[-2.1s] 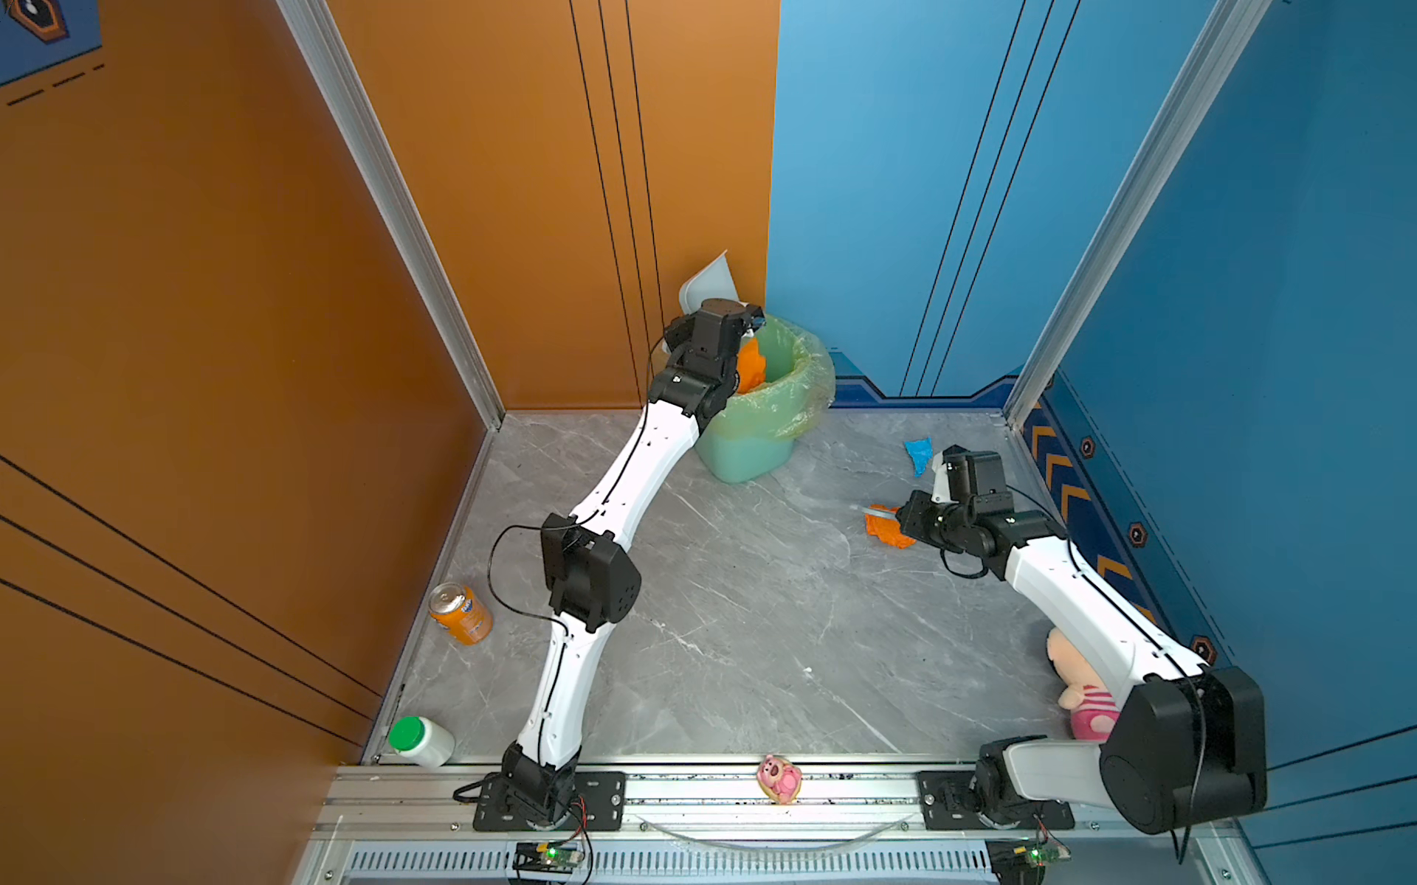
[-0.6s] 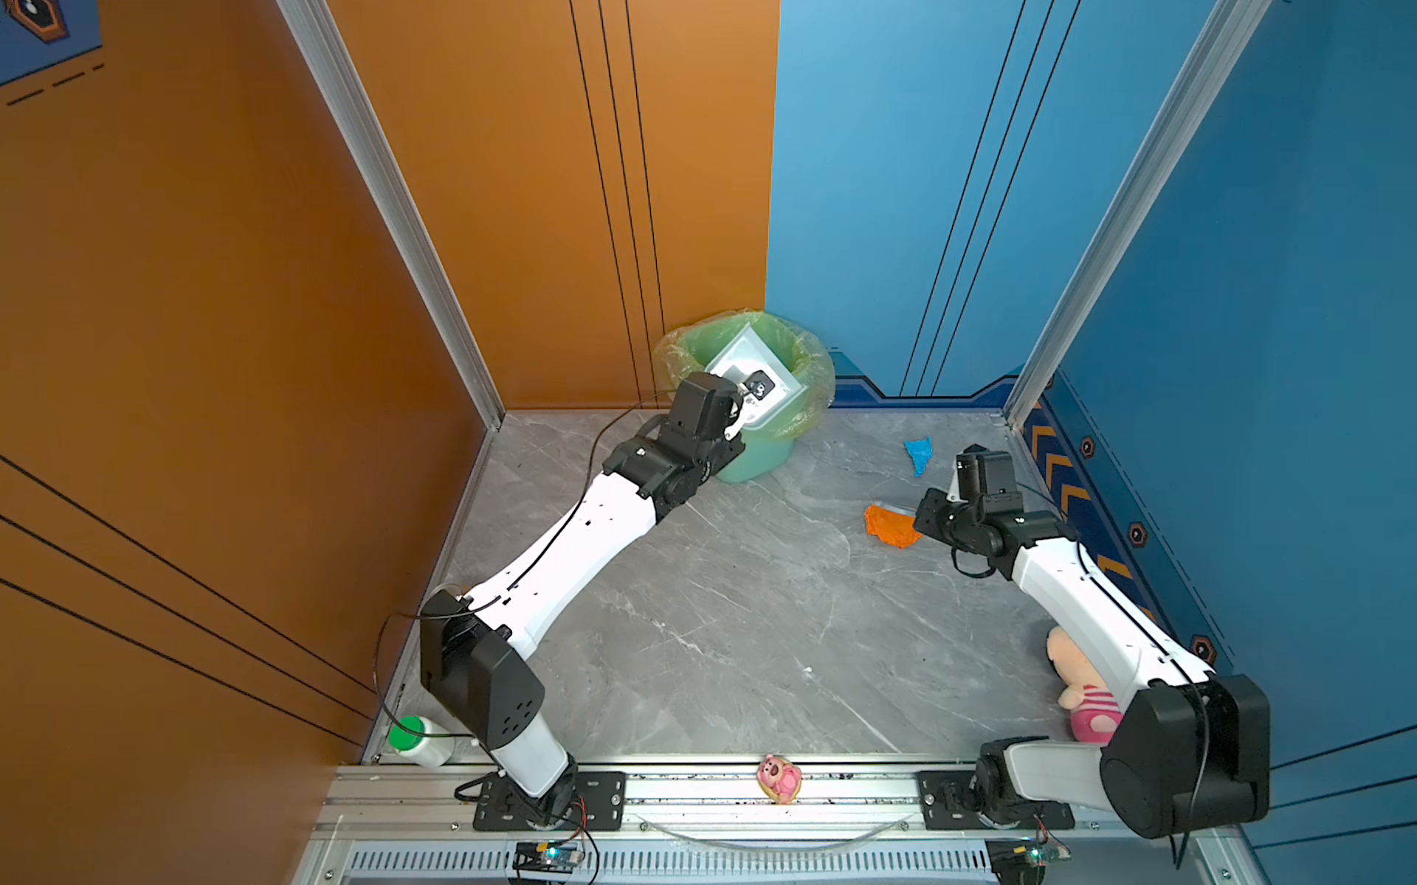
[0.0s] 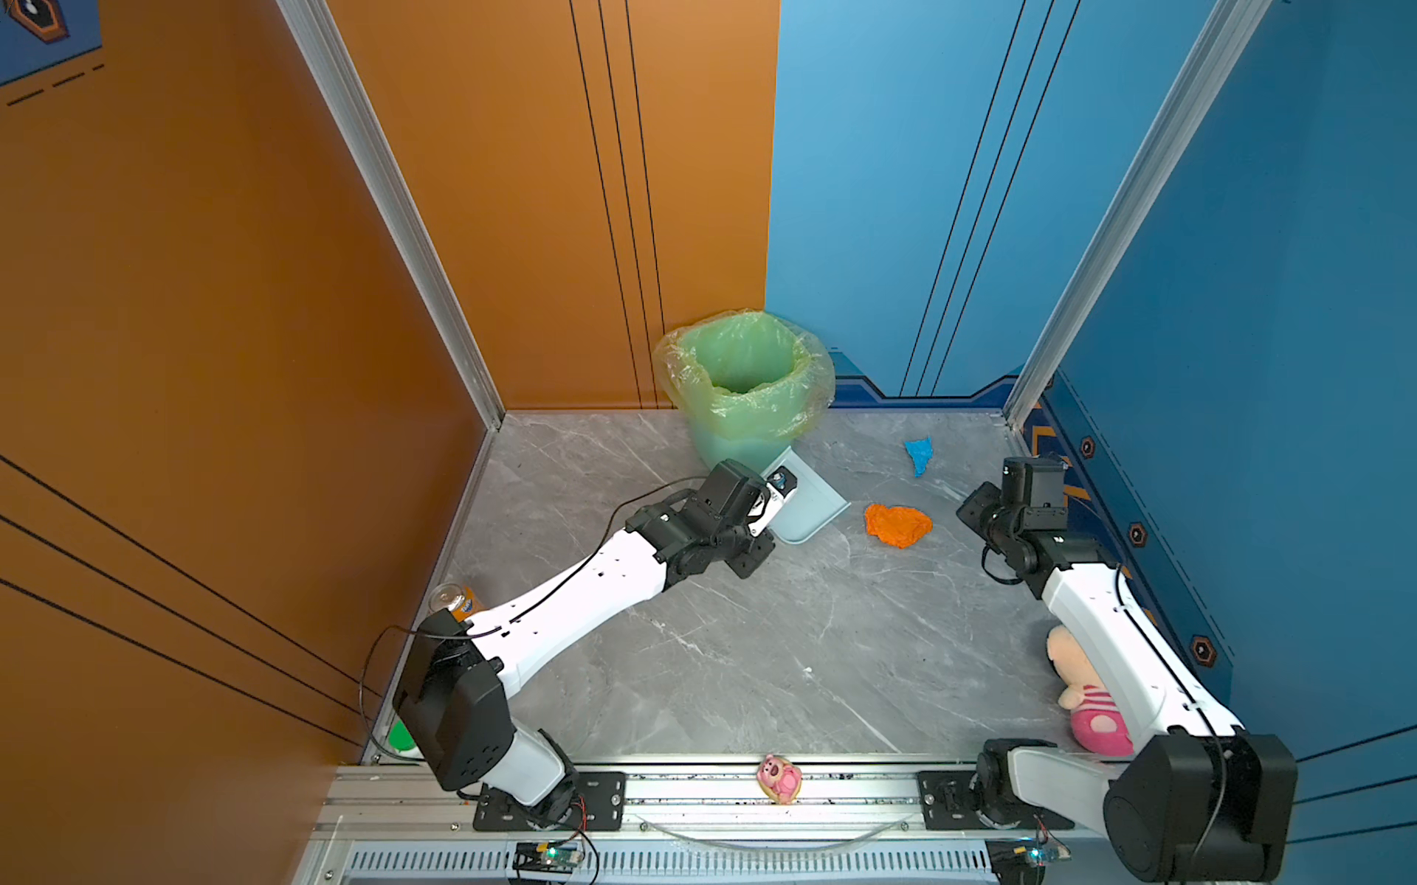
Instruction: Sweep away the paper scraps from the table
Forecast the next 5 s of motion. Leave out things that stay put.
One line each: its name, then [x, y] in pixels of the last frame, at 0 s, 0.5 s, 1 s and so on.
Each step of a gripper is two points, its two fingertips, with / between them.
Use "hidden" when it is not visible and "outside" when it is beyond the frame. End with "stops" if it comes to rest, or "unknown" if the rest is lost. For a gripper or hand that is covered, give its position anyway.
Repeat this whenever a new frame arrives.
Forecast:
grey-green dustpan: [797, 500] [806, 569] [810, 582] [803, 586] stops
small hand brush: [950, 500] [943, 496] [934, 500] [921, 509] [884, 530] [862, 542] [885, 532] [872, 551] [832, 545] [826, 558] [834, 569]
orange paper scrap: [897, 524] [897, 524] [897, 524] [893, 527] [866, 546] [846, 565] [841, 571] [840, 570] [815, 563] [809, 574] [808, 585]
robot's left gripper: [755, 529]/[764, 538] [768, 591]/[776, 598] stops
robot's right gripper: [975, 502]/[983, 509] [969, 505]/[977, 511] [956, 507]/[963, 513] [944, 507]/[952, 512] [903, 521]/[912, 525] [859, 544]/[867, 548] [921, 524]/[930, 529] [887, 559]/[897, 561] [838, 537]/[847, 539] [838, 571]/[847, 571] [851, 564]/[860, 564]

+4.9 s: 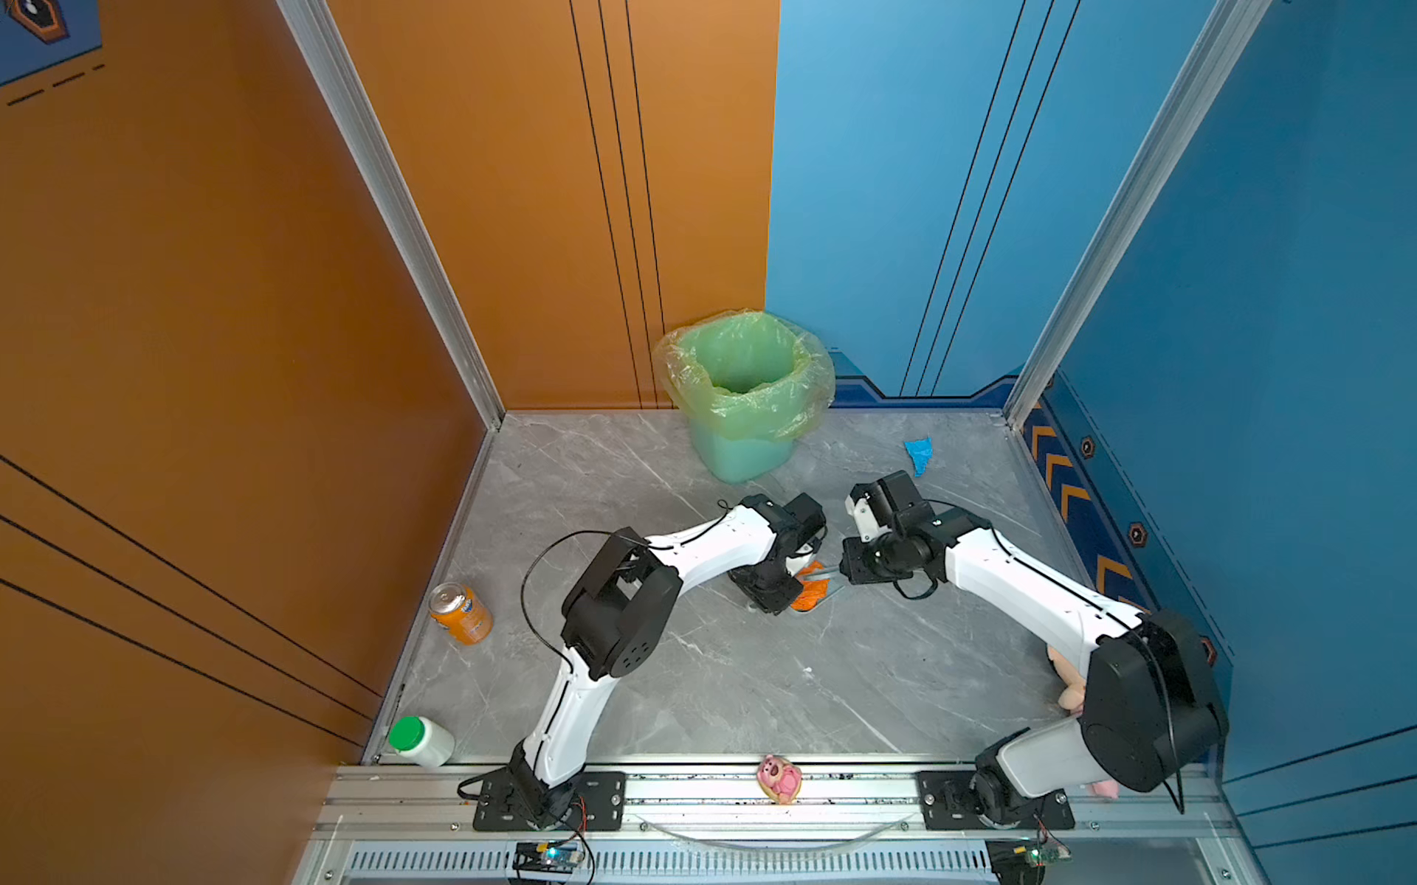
grey-green dustpan: [797, 586] [797, 582] [801, 546] [805, 508] [808, 458] [784, 405] [749, 353] [710, 322] [689, 306] stops
small hand brush: [828, 573] [857, 553] [894, 547] [914, 544] stops
orange paper scrap: [808, 586] [808, 580] [811, 544] [812, 503] [810, 447] [786, 396] [755, 348] [723, 321] [706, 306] [713, 309] hidden
robot's left gripper: [763, 603]/[771, 611] [764, 598]/[773, 605] [766, 565]/[775, 573] [765, 524]/[774, 532] [760, 482]/[769, 490] [738, 435]/[748, 442] [709, 388]/[720, 395] [681, 360]/[692, 366] [660, 342]/[669, 350] [663, 333]/[669, 342] [671, 329]/[674, 339]
robot's right gripper: [842, 569]/[851, 569] [877, 554]/[886, 555] [930, 547]/[938, 551] stops

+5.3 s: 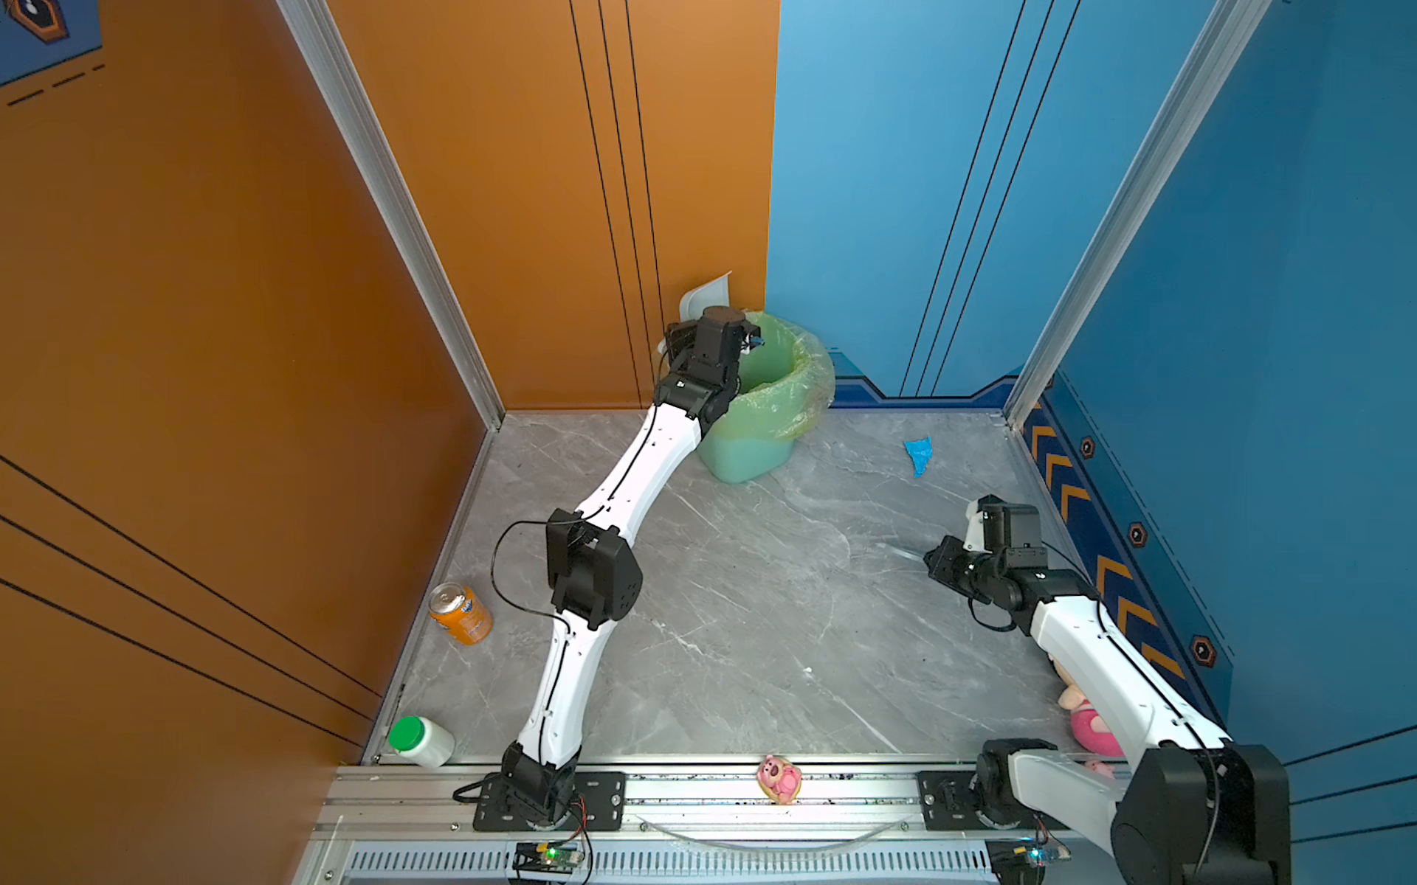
grey-green dustpan: [704, 308] [705, 302] [710, 269] [743, 298] [783, 364] [809, 416] [826, 466] [828, 514] [824, 555] [821, 575] [821, 577]
small hand brush: [910, 553] [910, 553] [911, 549] [914, 528] [920, 498] [929, 470] [933, 451] [927, 450] [920, 458] [900, 476] [881, 511]
blue paper scrap: [919, 456] [919, 456] [919, 456] [919, 456] [919, 456] [919, 456] [919, 456] [918, 455] [915, 454] [896, 467] [860, 505]
robot's left gripper: [674, 326]/[675, 337] [674, 325]/[676, 335] [671, 308]/[678, 318] [704, 328]/[713, 337] [744, 395]/[753, 403] [766, 444]/[775, 452] [785, 493]/[794, 501] [789, 541]/[798, 548] [789, 576]/[798, 583] [785, 591]/[793, 598] [784, 595]/[792, 602]
robot's right gripper: [926, 558]/[935, 562] [926, 558]/[934, 563] [926, 557]/[935, 561] [932, 535]/[941, 540] [942, 497]/[950, 502] [956, 467]/[965, 471] [956, 453]/[964, 457] [937, 448]/[946, 452] [930, 460]/[938, 463] [910, 485]/[918, 488] [883, 522]/[893, 524]

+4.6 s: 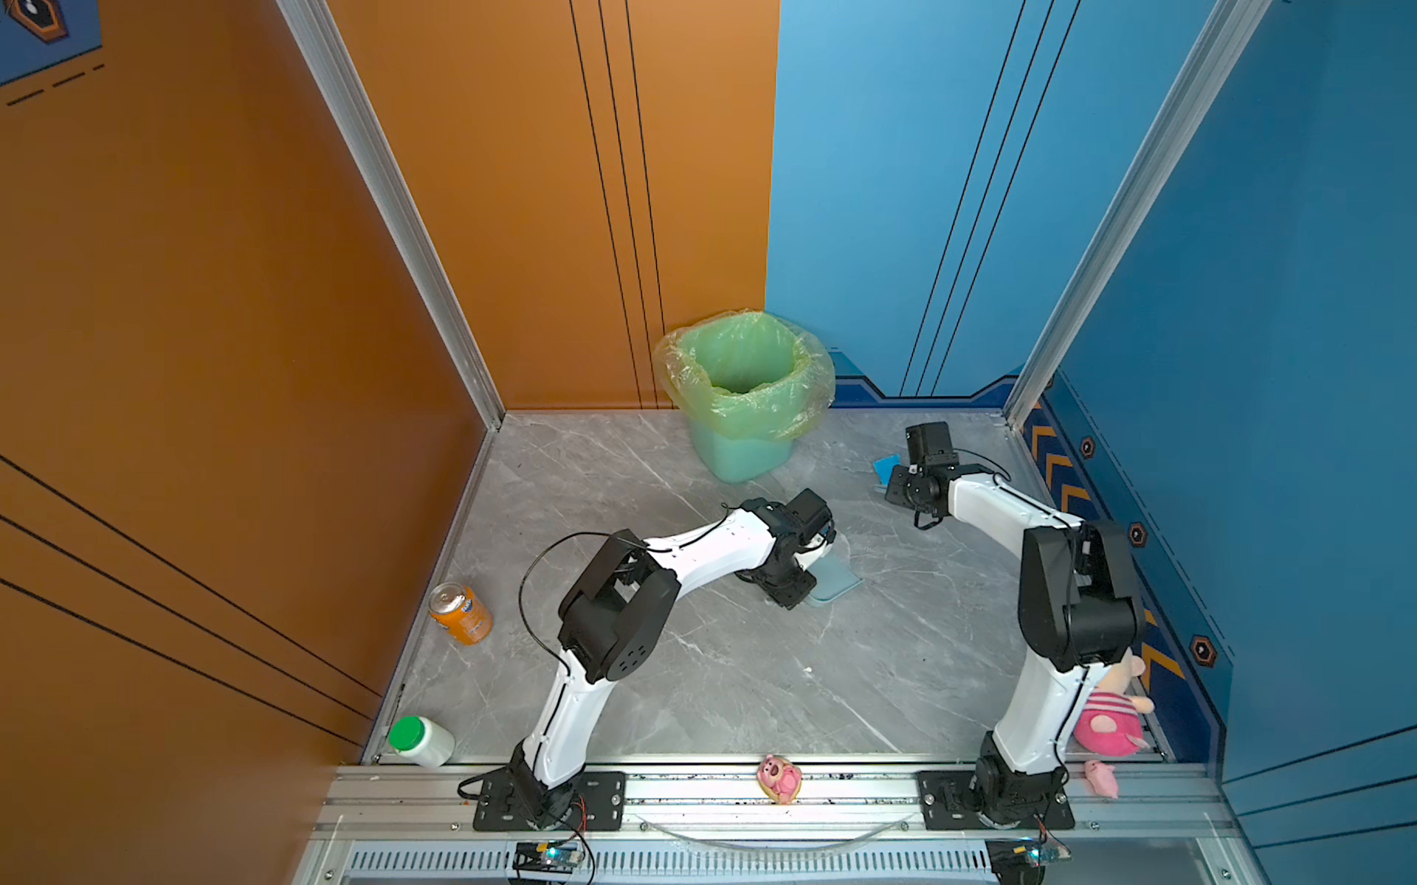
grey-green dustpan: [821, 577] [821, 577] [820, 576] [819, 575] [818, 575] [820, 574] [823, 562] [826, 526] [828, 467] [810, 406] [777, 342]
small hand brush: [892, 482] [878, 518] [872, 511] [848, 535] [831, 563] [839, 566] [893, 554] [926, 551] stops
blue paper scrap: [888, 473] [853, 513] [852, 519] [842, 529] [827, 563] [821, 582] [823, 571] [824, 534] [822, 478] [807, 427] [779, 378]
robot's left gripper: [784, 594]/[792, 601] [784, 595]/[792, 602] [781, 593]/[790, 600] [781, 592]/[789, 600] [781, 593]/[789, 600] [781, 593]/[789, 600] [780, 586]/[788, 594] [786, 543]/[795, 551] [771, 484]/[780, 493] [772, 432]/[781, 441] [745, 371]/[755, 380]
robot's right gripper: [902, 491]/[911, 493] [894, 523]/[904, 525] [899, 501]/[908, 503] [861, 526]/[870, 527] [849, 571]/[858, 571] [846, 572]/[855, 573] [914, 545]/[923, 548] [944, 557]/[953, 562] [943, 561]/[951, 566] stops

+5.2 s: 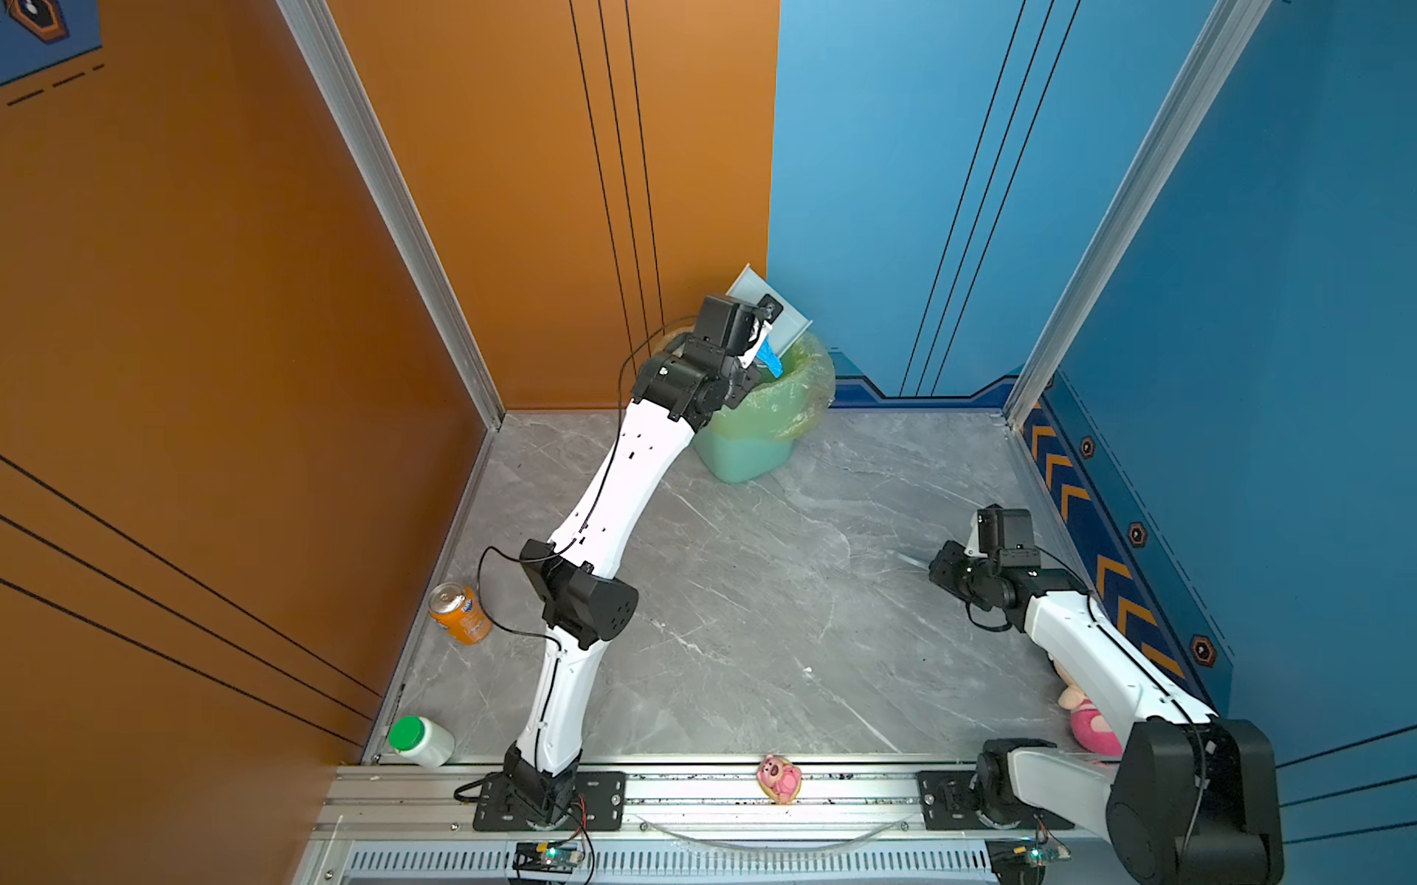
grey-green dustpan: [764, 316] [715, 272] [715, 283] [713, 271] [692, 251] [719, 321] [705, 379] [649, 435] [609, 482] [592, 499] [602, 508]
small hand brush: [919, 562] [917, 560] [912, 562] [904, 558] [903, 533] [893, 511] [838, 532] [755, 558] [676, 571] [648, 587] [636, 593]
blue paper scrap: [768, 358] [731, 332] hidden hidden hidden hidden hidden hidden hidden hidden hidden
robot's left gripper: [721, 355]/[731, 363] [681, 314]/[691, 322] [682, 313]/[687, 322] [677, 295]/[682, 303] [660, 295]/[669, 303] [678, 362]/[688, 371] [670, 416]/[681, 424] [612, 480]/[624, 486] [568, 525]/[579, 530] [557, 537]/[569, 542] [569, 544]/[580, 550]
robot's right gripper: [932, 566]/[940, 571] [930, 564]/[938, 570] [925, 566]/[932, 571] [916, 563]/[924, 567] [919, 538]/[928, 542] [916, 512]/[924, 515] [864, 535]/[871, 539] [766, 549]/[772, 551] [691, 554]/[697, 558] [667, 570]/[673, 573] [660, 578]/[665, 582]

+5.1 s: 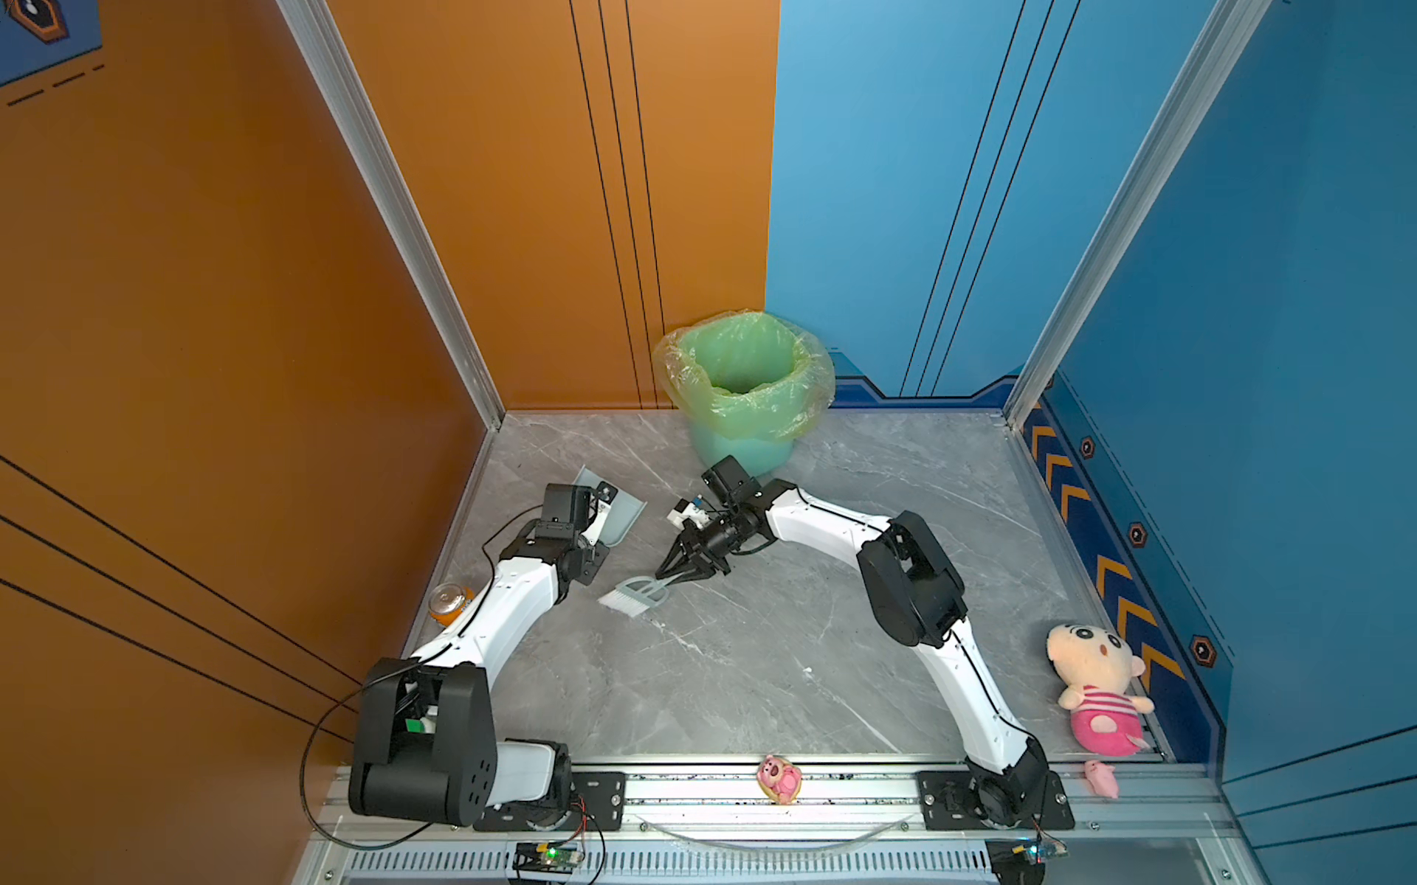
grey-green dustpan: [604, 509] [614, 526] [615, 537] stops
robot's left gripper: [571, 544]/[581, 550] [576, 553]/[585, 559] [577, 561]/[586, 567] [577, 564]/[588, 571] [572, 554]/[593, 568] [552, 526]/[601, 549] [540, 516]/[599, 525] [550, 540]/[607, 544] [555, 539]/[611, 542] stops
robot's right gripper: [658, 577]/[664, 581] [653, 573]/[658, 578] [653, 565]/[658, 571] [659, 553]/[668, 565] [659, 549]/[669, 564] [686, 552]/[700, 561] [737, 537]/[753, 537] [810, 520]/[828, 516] [890, 513]/[910, 513] [927, 527]/[949, 529] [934, 528]/[956, 531]

